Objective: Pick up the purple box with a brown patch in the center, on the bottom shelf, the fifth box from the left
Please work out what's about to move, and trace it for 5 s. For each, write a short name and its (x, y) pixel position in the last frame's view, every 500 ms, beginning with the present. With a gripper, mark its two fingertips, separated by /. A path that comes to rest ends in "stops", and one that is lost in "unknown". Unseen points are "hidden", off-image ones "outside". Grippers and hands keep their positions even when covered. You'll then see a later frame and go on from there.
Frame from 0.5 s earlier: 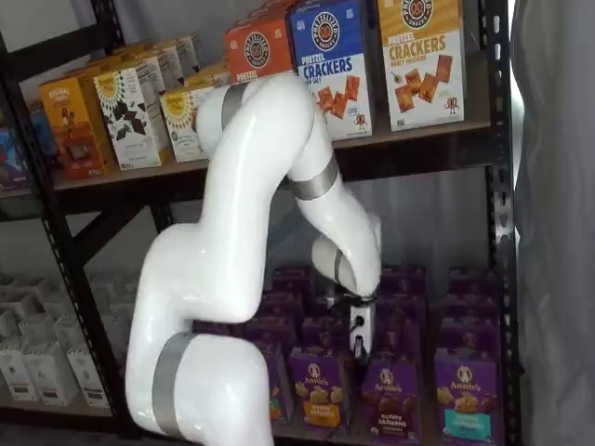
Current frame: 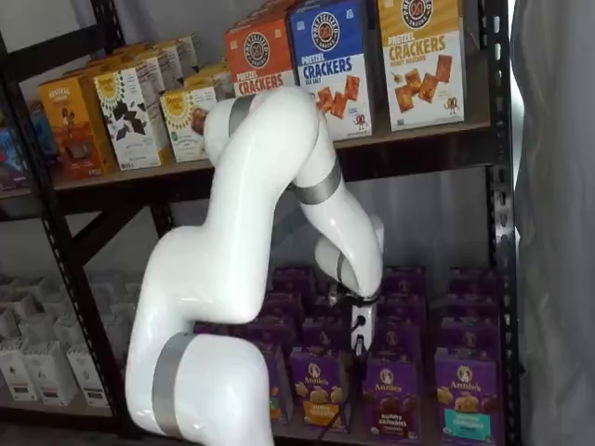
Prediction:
purple box with brown label: (391, 398) (391, 398) (391, 398) (391, 398) (391, 398) (391, 398) (391, 398) (391, 398) (390, 399) (382, 402) (374, 405)
gripper: (360, 374)/(365, 344) (368, 375)/(372, 344) (375, 379)/(379, 350) (378, 384)/(382, 355) (379, 383)/(382, 358) (378, 381)/(381, 361) (379, 380)/(380, 365) (379, 380)/(380, 366) (378, 380)/(379, 368) (370, 380)/(372, 369) (363, 381)/(365, 369)

